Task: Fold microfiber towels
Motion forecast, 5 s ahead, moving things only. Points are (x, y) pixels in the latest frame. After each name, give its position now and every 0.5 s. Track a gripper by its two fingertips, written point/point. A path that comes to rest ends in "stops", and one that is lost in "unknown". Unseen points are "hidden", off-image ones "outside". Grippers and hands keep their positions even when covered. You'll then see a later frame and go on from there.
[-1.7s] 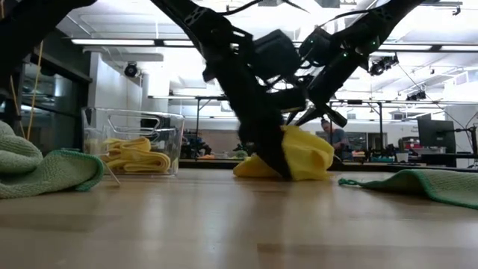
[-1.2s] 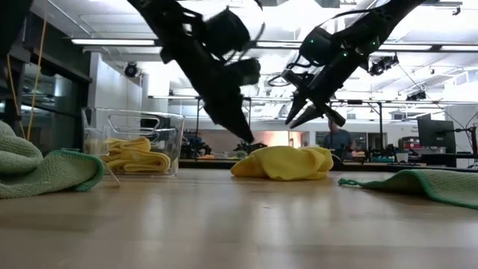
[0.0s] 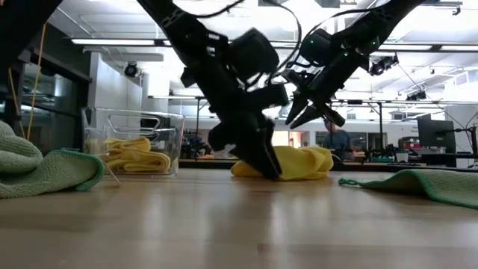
yellow microfiber towel: (283, 164) (284, 164) (271, 149) (248, 132) (244, 115) (247, 130) (246, 148) (250, 135) (255, 113) (261, 137) (260, 148)
robot's left gripper: (280, 174)/(277, 178) (283, 182)/(283, 183) (252, 119)/(252, 119) (243, 41)/(243, 41) (252, 11)/(252, 11) (254, 32)/(254, 32) (233, 85)/(233, 85) (241, 60)/(241, 60) outside (240, 71)/(240, 71) (224, 93)/(224, 93)
robot's right gripper: (286, 124)/(290, 128) (286, 124)/(290, 128) (283, 94)/(286, 98) (283, 55)/(285, 59) (301, 83)/(302, 86) (308, 58)/(309, 60) (322, 82)/(323, 85) (314, 98)/(316, 100) (317, 87)/(319, 89) (315, 83)/(317, 86) (319, 112)/(321, 122)

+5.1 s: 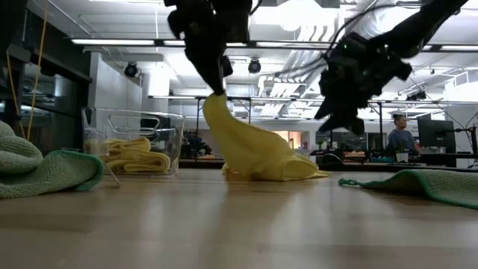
yellow microfiber towel: (260, 148) (256, 155) (261, 155) (267, 155) (268, 156) (267, 157) (266, 158) (267, 157) (269, 156) (272, 123) (282, 97)
robot's left gripper: (219, 95)/(219, 95) (215, 119)/(215, 119) (216, 121)/(216, 121) (217, 121)/(217, 121) (218, 121)/(218, 121) (218, 121)/(218, 121) (218, 120)/(218, 120) (218, 120)/(218, 120) (218, 120)/(218, 120) (239, 65)/(239, 65) (256, 14)/(256, 14)
robot's right gripper: (316, 120)/(319, 131) (291, 155)/(299, 167) (289, 116)/(292, 135) (319, 110)/(320, 127) (329, 130)/(327, 142) (331, 137)/(321, 140) (329, 153)/(318, 157) (339, 157)/(332, 159) (336, 148)/(336, 148) (319, 78)/(319, 78) (321, 31)/(321, 31)

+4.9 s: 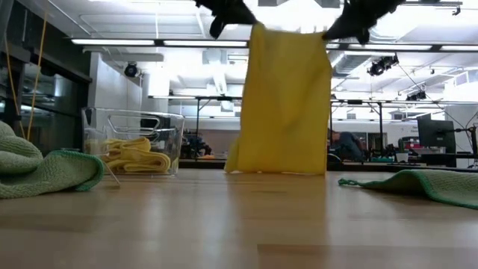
yellow microfiber towel: (284, 103) (275, 75) (290, 65) (302, 107) (299, 137) (293, 141) (287, 146) (292, 142) (297, 142) (299, 147) (295, 149)
robot's left gripper: (257, 22)/(257, 22) outside outside (223, 34)/(223, 34) (223, 103)/(223, 103) (232, 119)/(232, 119) (233, 103)/(233, 103) (239, 89)/(239, 89) (232, 97)/(232, 97) (236, 117)/(236, 117) (229, 117)/(229, 117)
robot's right gripper: (323, 39)/(323, 39) (321, 9)/(321, 9) outside (345, 27)/(345, 27) (334, 116)/(334, 116) (339, 128)/(339, 128) (334, 122)/(334, 122) (348, 108)/(348, 108) (362, 116)/(362, 116) (365, 124)/(365, 124) (355, 130)/(355, 130)

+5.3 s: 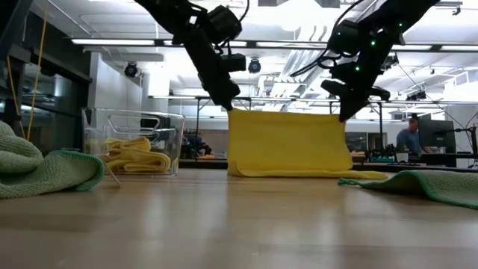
yellow microfiber towel: (291, 147) (290, 145) (289, 146) (293, 149) (296, 151) (296, 156) (299, 161) (300, 162) (301, 167) stops
robot's left gripper: (230, 109)/(230, 109) (232, 102)/(232, 102) (230, 110)/(230, 110) (230, 117)/(230, 117) (231, 118)/(231, 118) (232, 120)/(232, 120) (227, 143)/(227, 143) (229, 143)/(230, 143) (224, 136)/(223, 137) (239, 98)/(241, 91) (242, 138)/(246, 135)
robot's right gripper: (342, 121)/(342, 121) (339, 112)/(339, 112) (345, 121)/(345, 121) (356, 129)/(357, 129) (362, 131)/(362, 131) (366, 147)/(366, 147) (367, 148)/(367, 148) (367, 148)/(368, 148) (372, 148)/(379, 148) (363, 132)/(371, 137) (353, 155)/(360, 161)

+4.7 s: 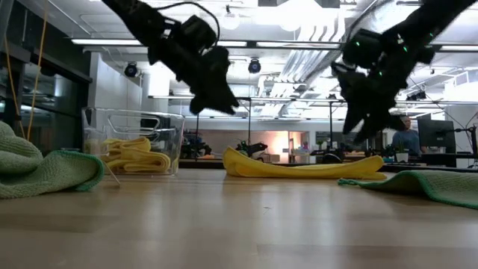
yellow microfiber towel: (301, 168) (302, 170) (299, 169) (295, 168) stops
robot's left gripper: (235, 114)/(239, 108) (243, 158)/(245, 158) (236, 166)/(236, 166) (238, 126)/(238, 126) (237, 111)/(240, 108) (233, 127)/(239, 125) (227, 163)/(234, 161) (226, 171)/(233, 170) (228, 171)/(229, 171) stops
robot's right gripper: (345, 136)/(355, 145) (361, 160)/(365, 163) (371, 165)/(371, 165) (347, 135)/(347, 135) (348, 130)/(349, 131) (335, 123)/(336, 124) (333, 121)/(334, 123) (333, 122)/(334, 123) (329, 141)/(332, 142) (325, 154)/(333, 157) (333, 168)/(339, 169)

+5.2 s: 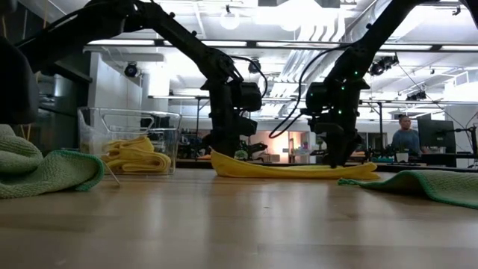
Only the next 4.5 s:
yellow microfiber towel: (293, 169) (291, 164) (288, 159) (288, 158) (288, 160) stops
robot's left gripper: (228, 172)/(228, 172) (227, 169)/(227, 169) (231, 139)/(232, 139) (230, 135)/(230, 135) (235, 135)/(235, 135) (231, 148)/(231, 148) (229, 148)/(230, 149) (234, 125)/(235, 122) (240, 138)/(242, 137) (244, 149)/(244, 149)
robot's right gripper: (334, 168)/(339, 169) (340, 167)/(340, 167) (335, 135)/(335, 135) (347, 135)/(347, 135) (354, 146)/(354, 146) (352, 146)/(352, 146) (350, 145)/(352, 146) (349, 129)/(353, 132) (341, 127)/(349, 129) (338, 146)/(348, 148)

